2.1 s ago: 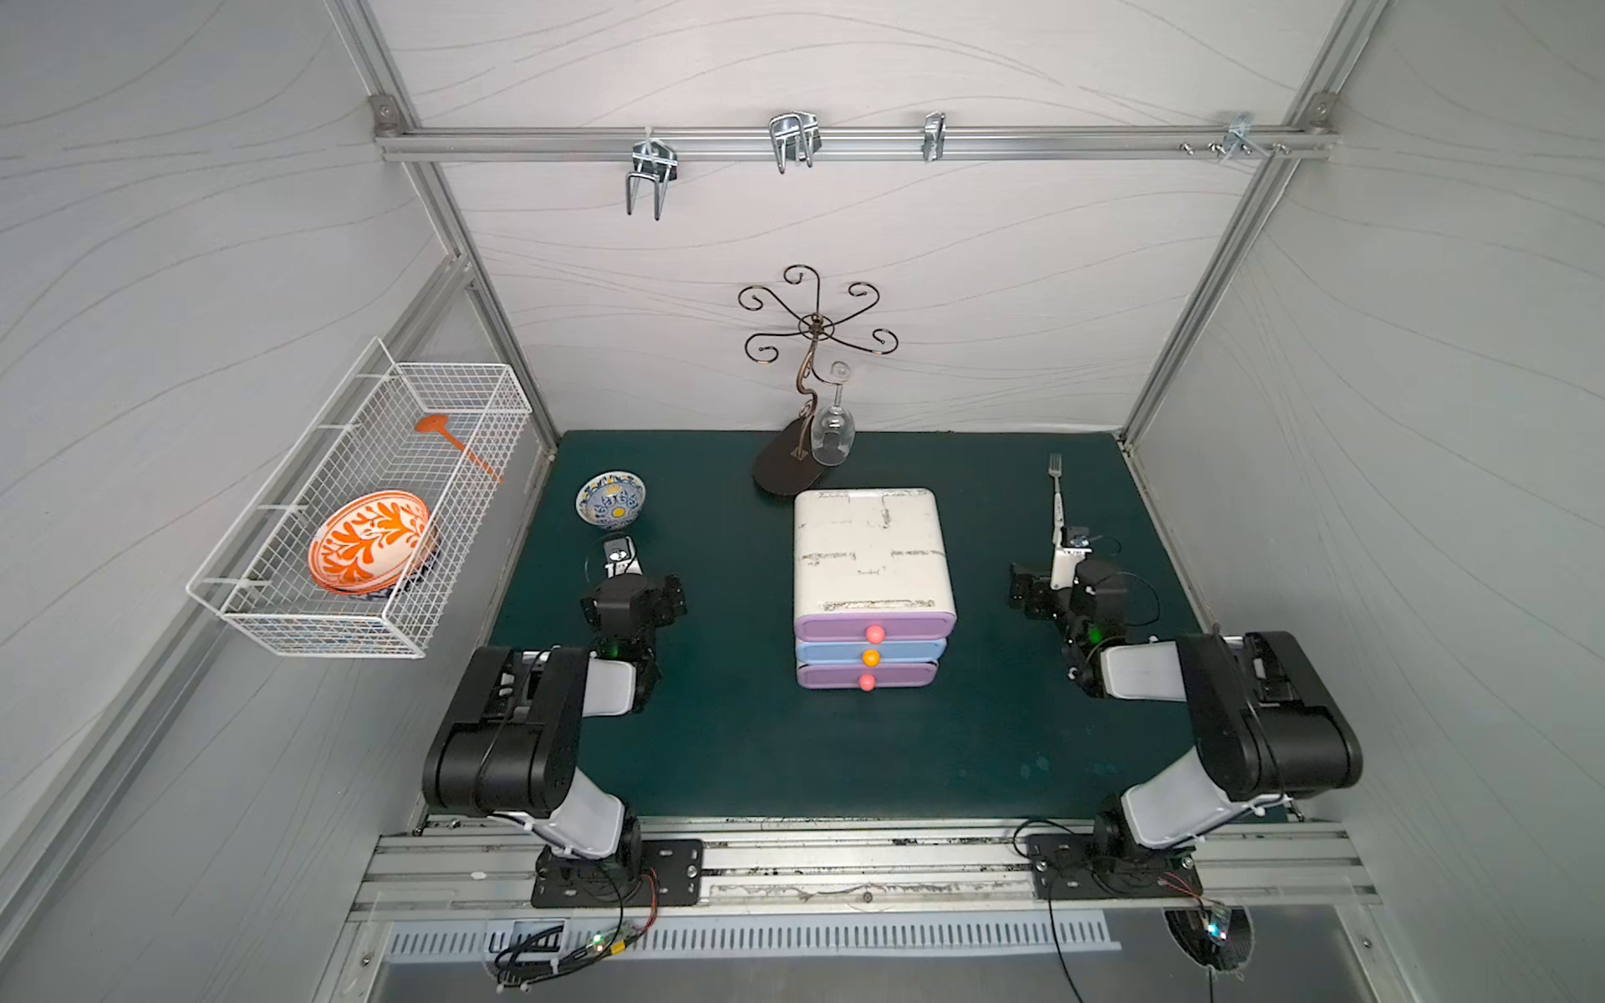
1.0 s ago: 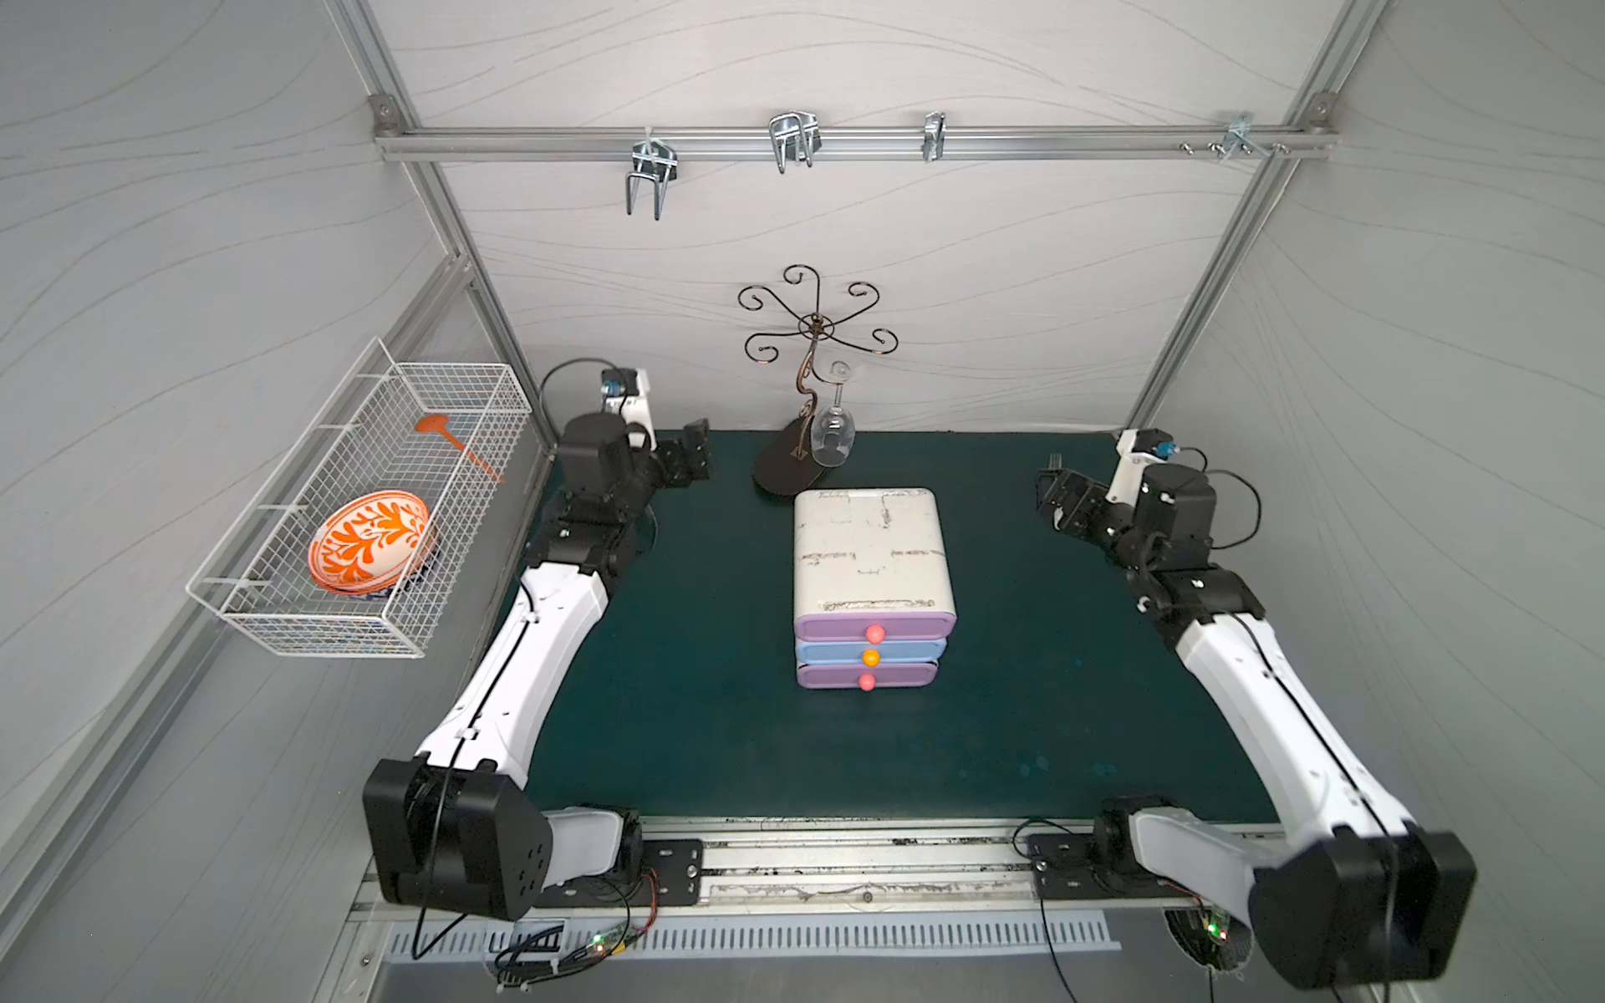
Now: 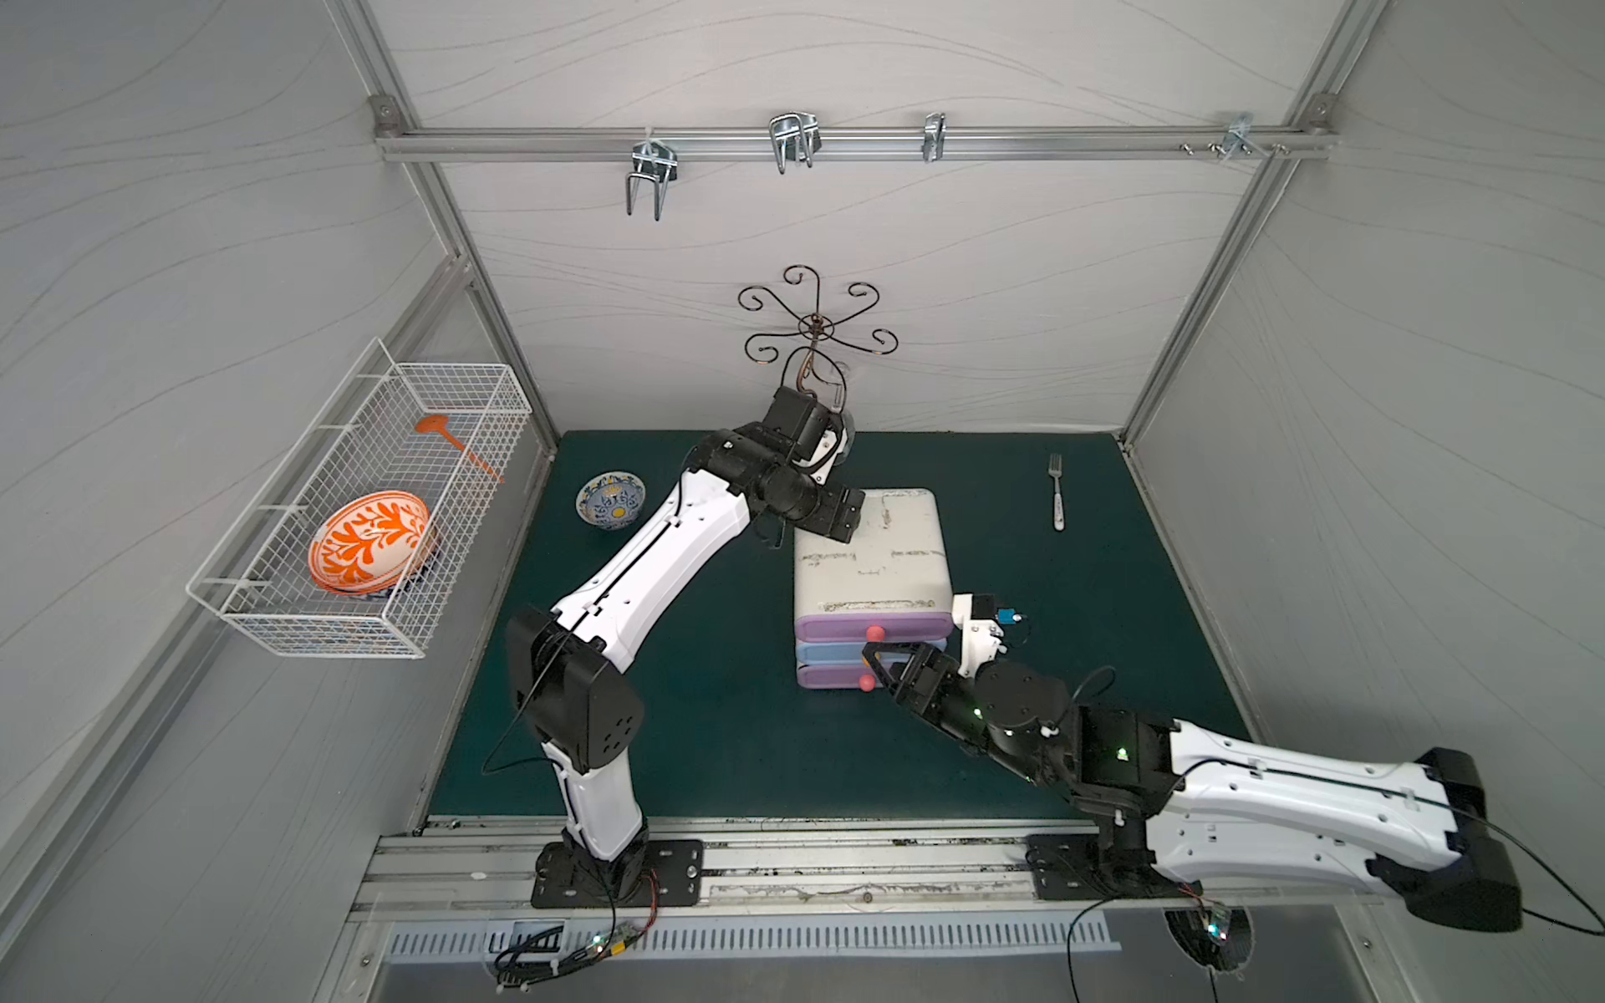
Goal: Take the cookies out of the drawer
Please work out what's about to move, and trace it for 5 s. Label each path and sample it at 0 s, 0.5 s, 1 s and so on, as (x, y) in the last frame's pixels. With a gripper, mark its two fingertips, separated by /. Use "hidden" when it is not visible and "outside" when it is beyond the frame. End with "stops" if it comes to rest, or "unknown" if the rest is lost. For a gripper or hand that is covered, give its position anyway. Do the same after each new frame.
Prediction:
purple drawer with pink knob: (873, 609) (873, 609) (873, 609) (873, 610) (873, 623) (875, 652) (876, 670) stops
left gripper: (863, 499)/(850, 539) (858, 496)/(845, 539) (854, 496)/(842, 539) (853, 496)/(840, 539) (853, 496)/(840, 539) (853, 496)/(840, 539) (853, 496)/(842, 539) (855, 496)/(845, 539) (831, 488)/(823, 533) (785, 585)/(773, 626) (772, 670)/(751, 709)
right gripper: (865, 647)/(888, 692) (868, 624)/(885, 670) (860, 624)/(875, 659) (864, 626)/(875, 651) (867, 650)/(877, 670) (871, 702)/(881, 722) (872, 732)/(882, 753) (871, 739)/(880, 759) (870, 742)/(882, 762) (880, 736)/(893, 772) (879, 728)/(896, 767)

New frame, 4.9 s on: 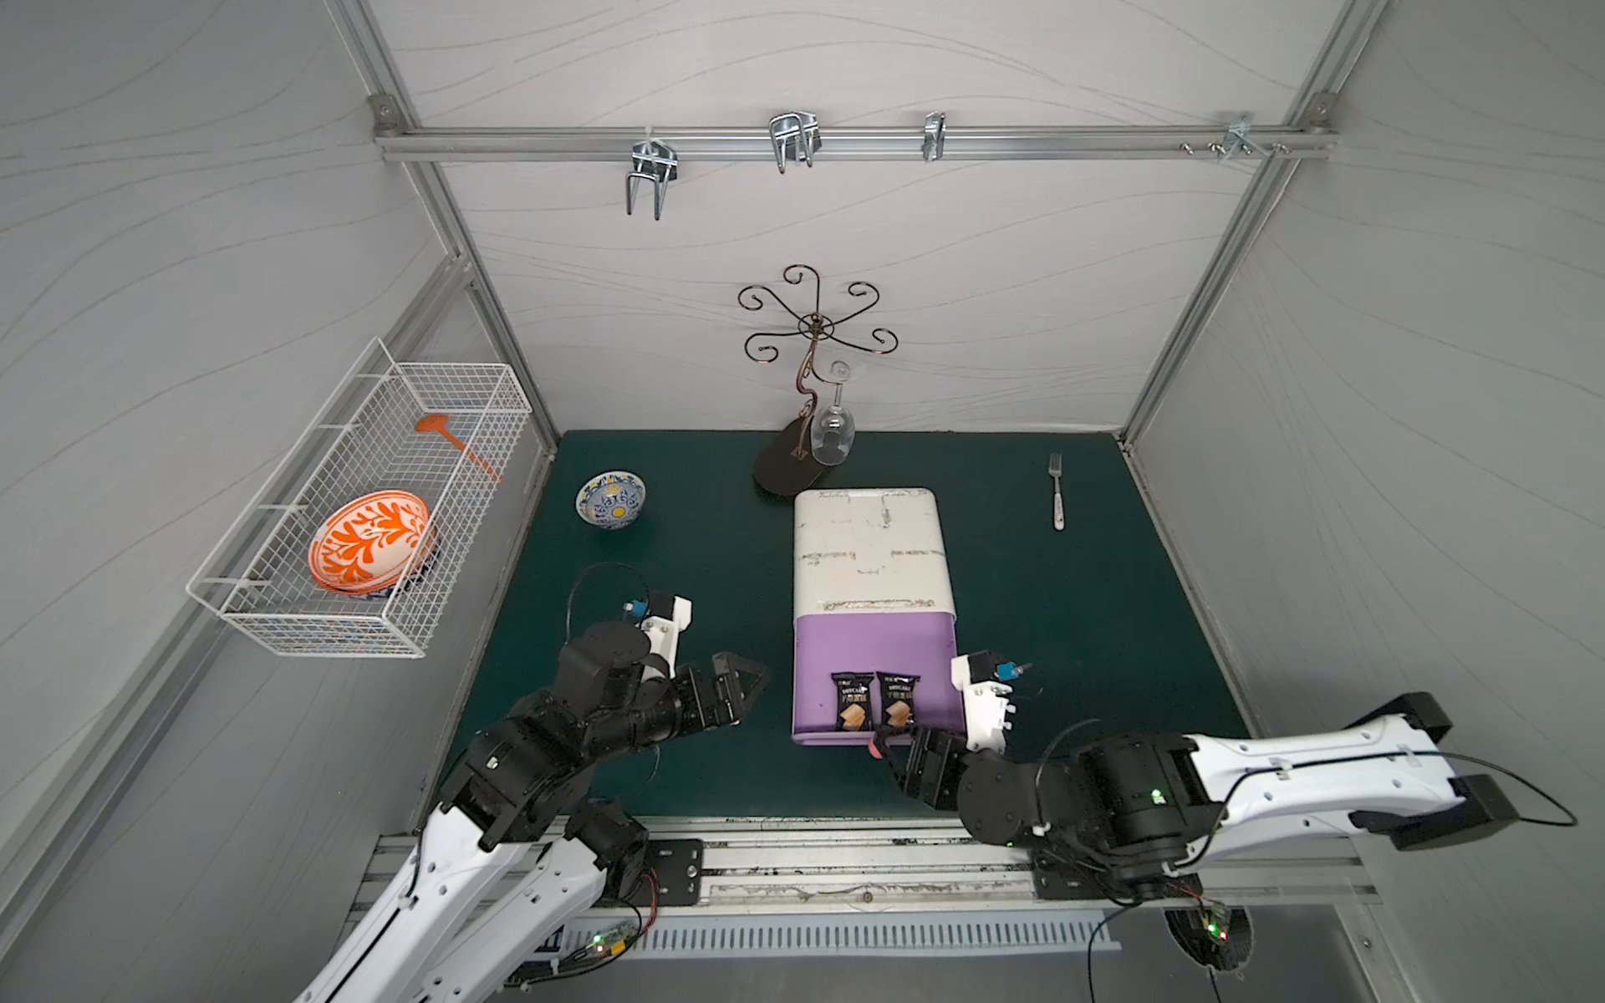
left gripper: (765, 672)/(745, 712) (791, 663)/(767, 700) (818, 654)/(790, 688) (829, 651)/(799, 684) (828, 655)/(798, 688) (827, 656)/(798, 688) (825, 652)/(800, 685) stops
right gripper: (878, 732)/(893, 775) (883, 717)/(904, 744) (888, 702)/(915, 714) (888, 695)/(919, 698) (883, 695)/(916, 696) (880, 701)/(917, 700) (880, 718)/(920, 716) (885, 717)/(923, 712) (892, 708)/(918, 703) (903, 685)/(925, 681) (960, 638)/(982, 638)

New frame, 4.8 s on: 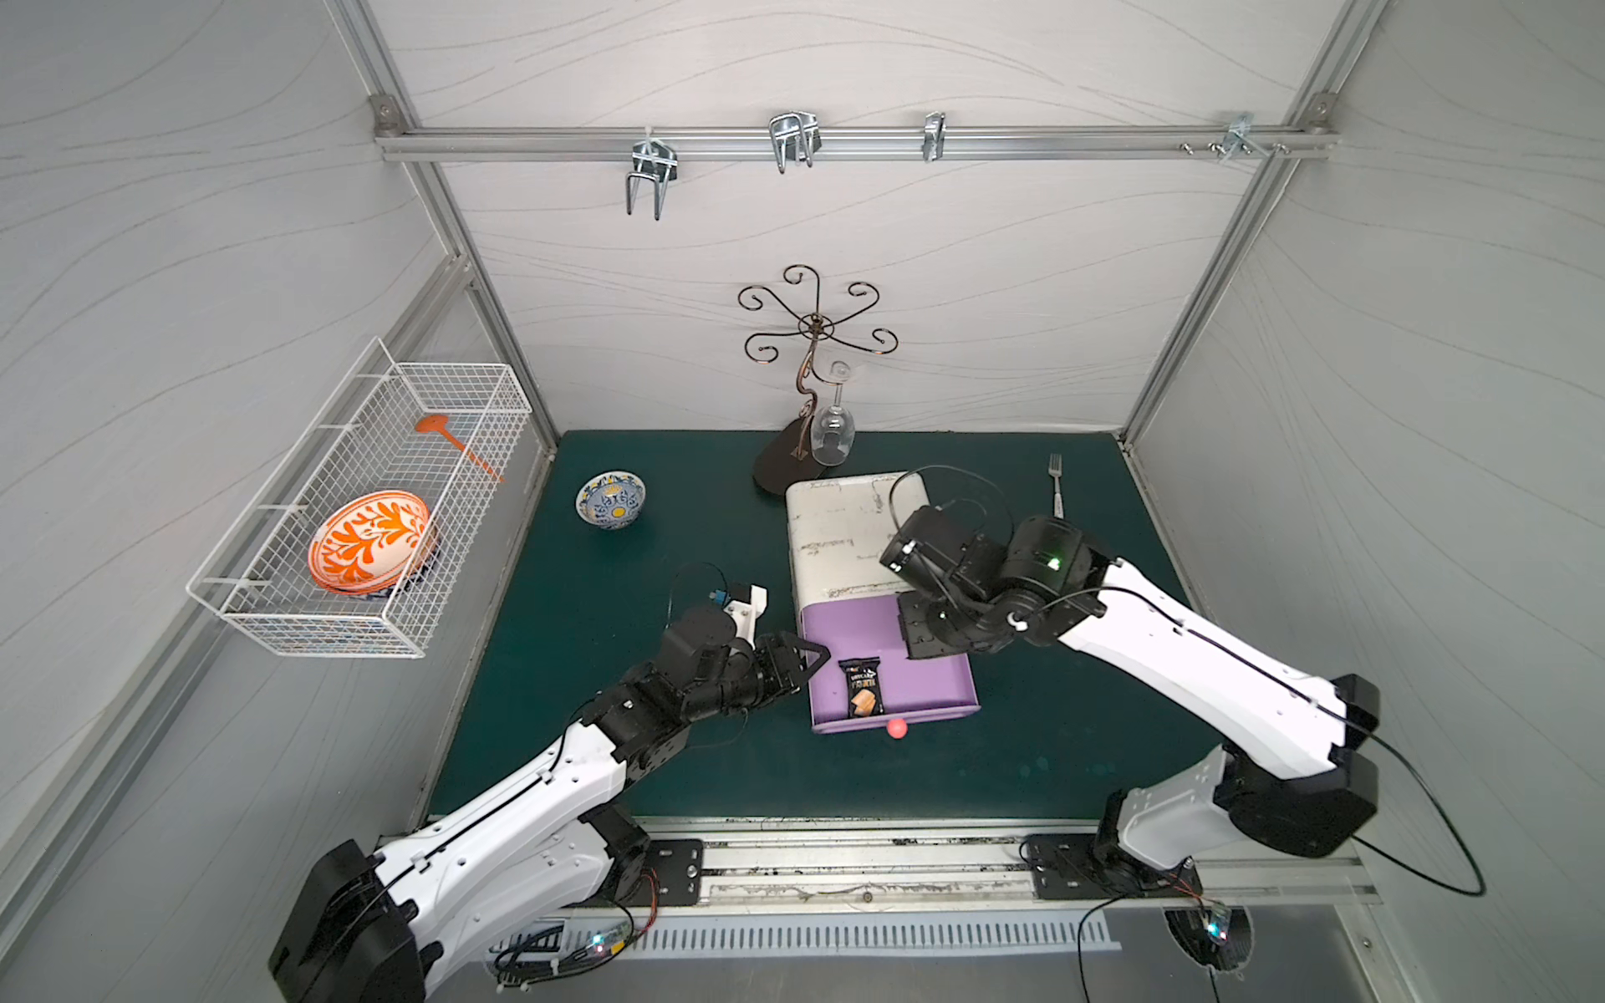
black cookie packet: hidden (1053, 612) (1041, 662) stops
left gripper: (830, 649)/(807, 680) (830, 649)/(807, 680) (830, 649)/(807, 680) (830, 647)/(807, 677) (830, 644)/(807, 674) (832, 640)/(809, 671) (806, 609)/(784, 647) (820, 619)/(789, 649) (875, 670)/(825, 677) (884, 685)/(836, 688) (889, 692)/(848, 692)
right gripper: (918, 652)/(940, 649) (1043, 609)/(1066, 614) (1031, 617)/(1093, 637) (978, 628)/(1021, 645) (936, 634)/(964, 650) (948, 625)/(970, 656) (955, 619)/(972, 659) (954, 617)/(969, 657) stops

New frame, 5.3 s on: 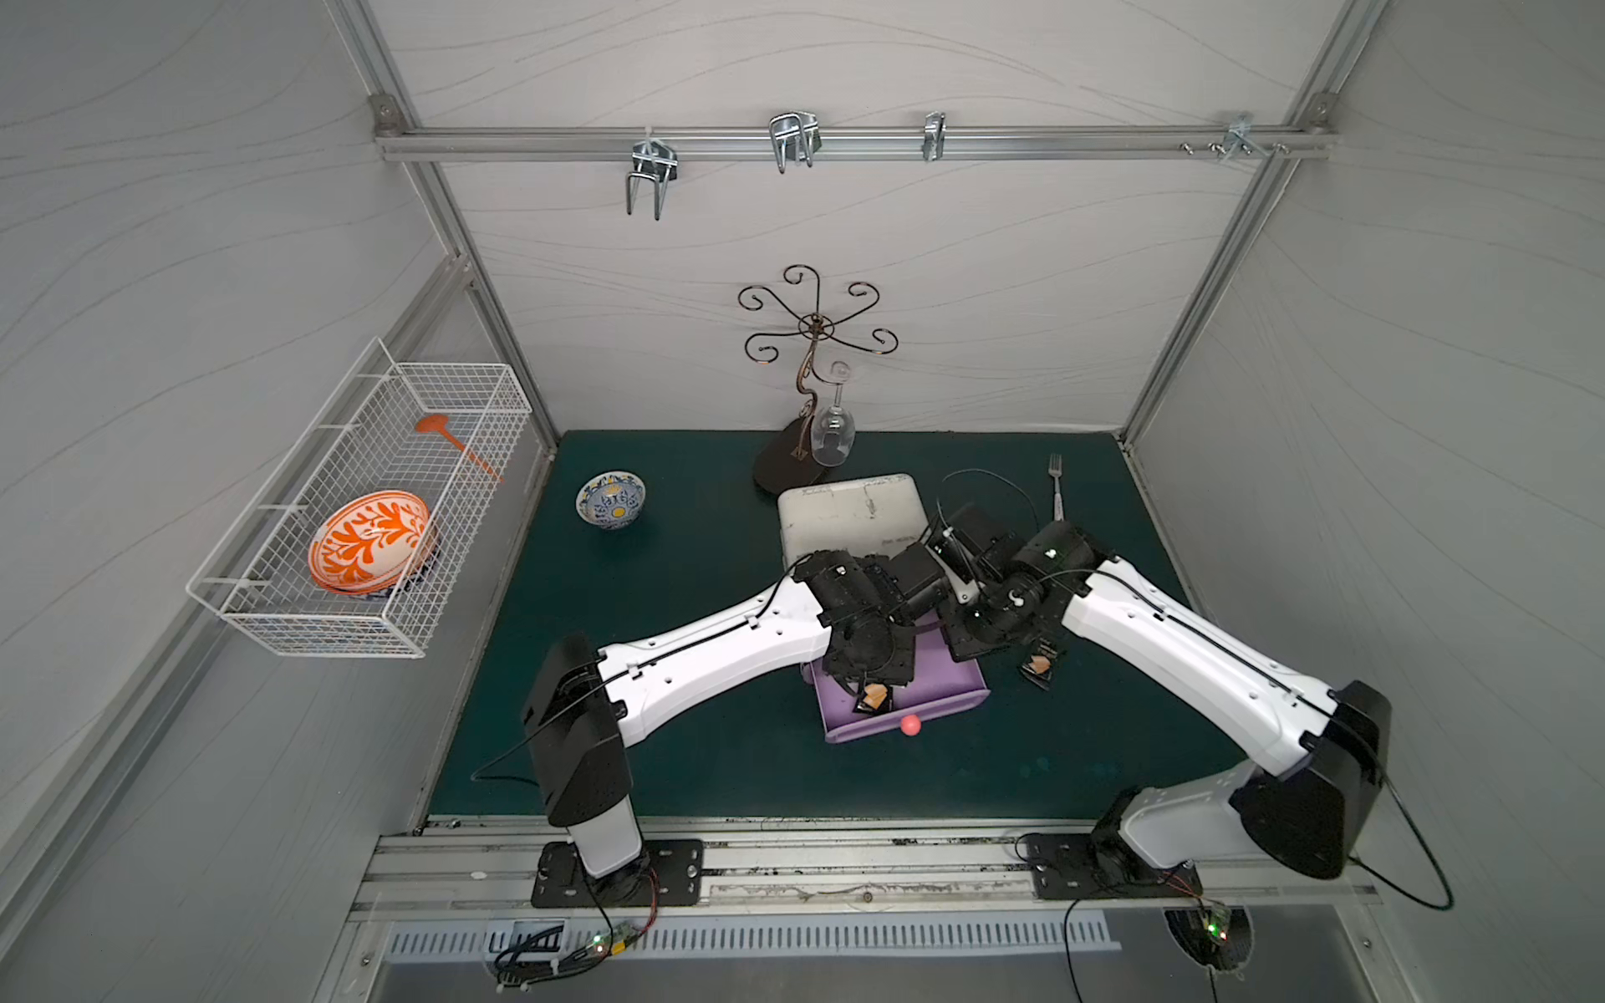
black cookie packet: (873, 687) (860, 685) (787, 627) (695, 674) (697, 712) stops
left gripper: (885, 687)/(858, 687) (873, 685)/(845, 685) (798, 619)/(772, 619) (709, 656)/(678, 665) (736, 627)/(685, 653) (794, 529)/(786, 558) (830, 532)/(821, 557) (830, 538)/(822, 563) stops
right gripper: (943, 617)/(955, 657) (935, 617)/(948, 657) (933, 614)/(946, 654) (932, 614)/(944, 654) (927, 611)/(939, 651) (923, 606)/(933, 646) (924, 601)/(936, 638) (927, 591)/(944, 622) (933, 673)/(962, 710) (901, 721)/(922, 767) (896, 700)/(905, 750)

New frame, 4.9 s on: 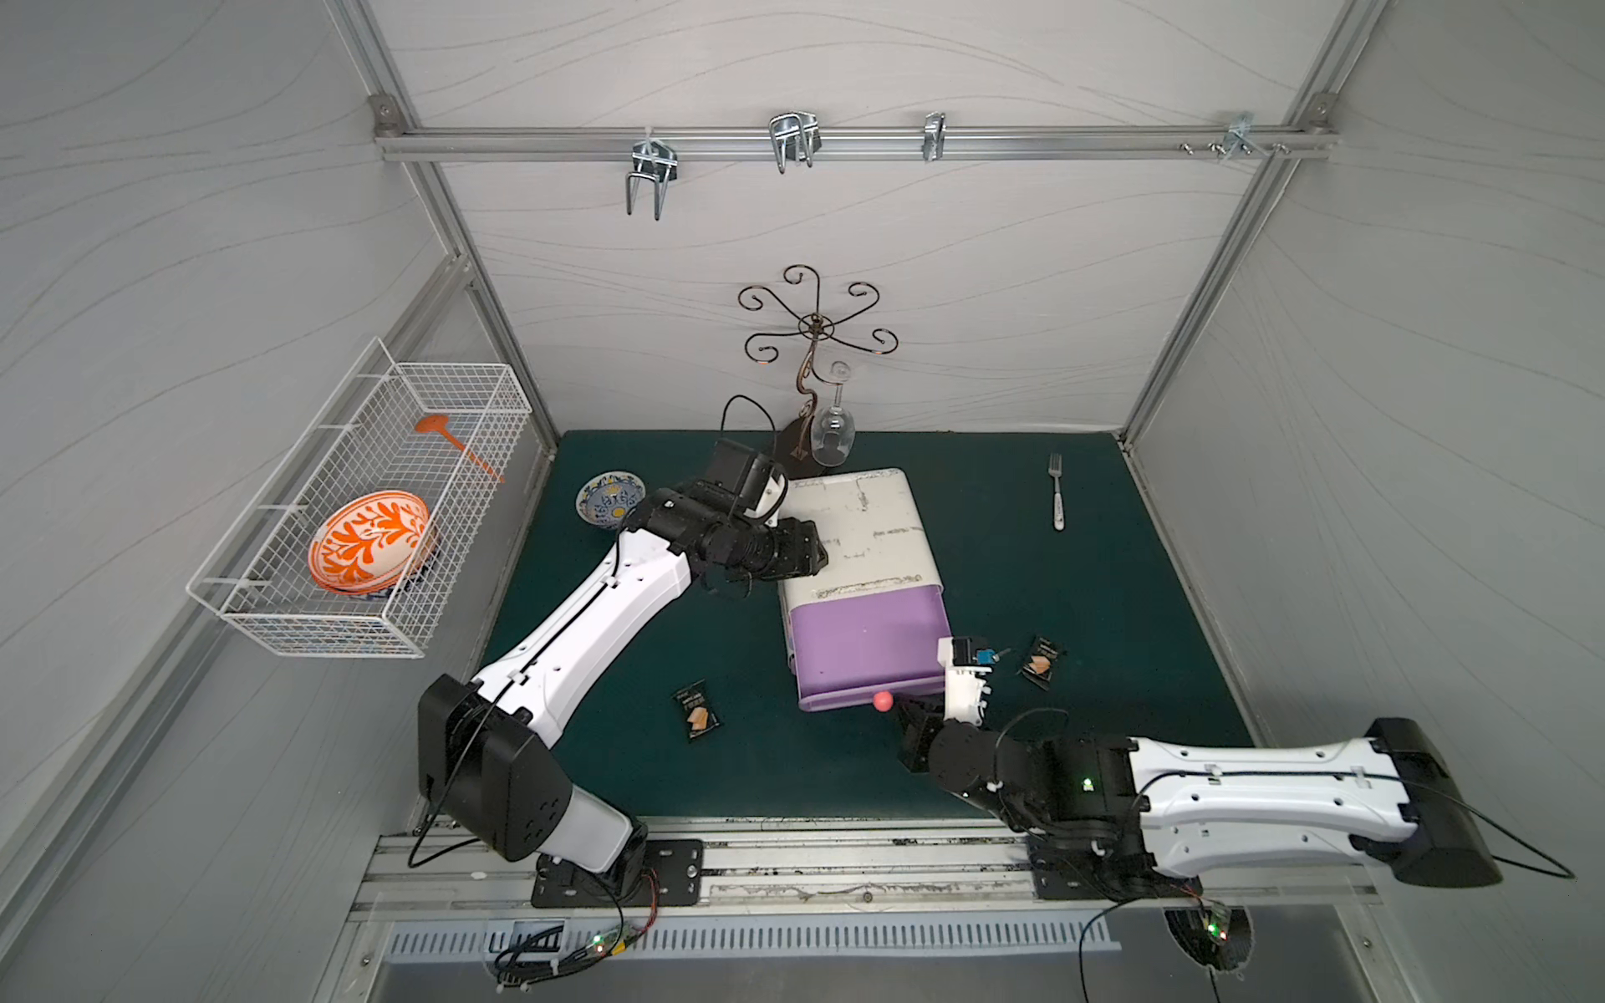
purple drawer with pink knob: (873, 644) (868, 624) (859, 596) (855, 587) (857, 587) (862, 580) (863, 577) stops
right gripper: (895, 705)/(905, 755) (891, 667)/(896, 715) (877, 623)/(875, 666) (873, 610)/(873, 655) (855, 633)/(871, 674) (848, 643)/(866, 681) (854, 629)/(872, 671) (857, 618)/(871, 661) (856, 615)/(868, 655) (855, 614)/(868, 651) (858, 607)/(870, 639)

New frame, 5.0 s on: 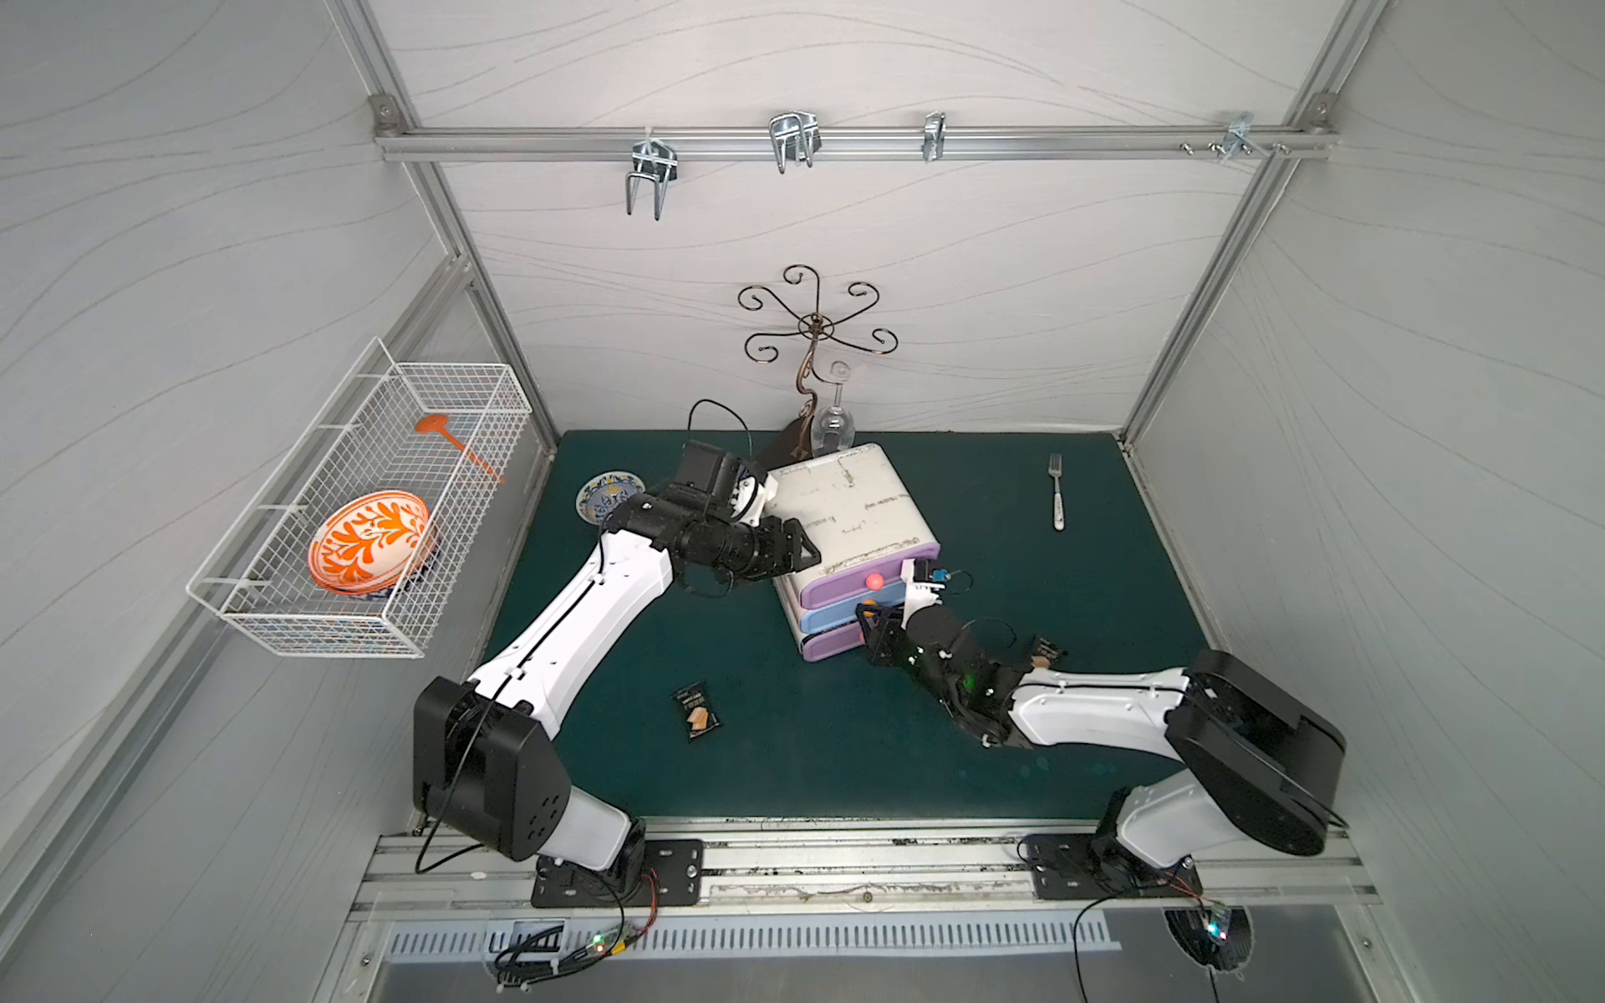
blue drawer with orange knob: (860, 597) (863, 599) (868, 614) (868, 611) (868, 610) (874, 619) (882, 635) (888, 643) stops
white cookie packet: hidden hidden hidden hidden hidden (853, 617) (865, 638) (872, 649) stops
white cookie packet: hidden hidden hidden hidden hidden (895, 602) (905, 621) (910, 632) (913, 637) stops
left gripper: (820, 547)/(812, 567) (820, 547)/(812, 567) (815, 552)/(806, 572) (807, 581)/(792, 603) (818, 630)/(803, 656) (822, 627)/(807, 655) (827, 624)/(813, 654) (834, 638)/(816, 666) (840, 644)/(818, 672) (837, 658)/(789, 686) (843, 654)/(795, 680)
right gripper: (858, 607)/(870, 639) (860, 609)/(873, 632) (867, 626)/(880, 646) (865, 621)/(878, 642) (865, 620)/(878, 640) (877, 639)/(890, 659) (891, 666)/(904, 686) (901, 679)/(913, 699) (905, 685)/(918, 705) stops

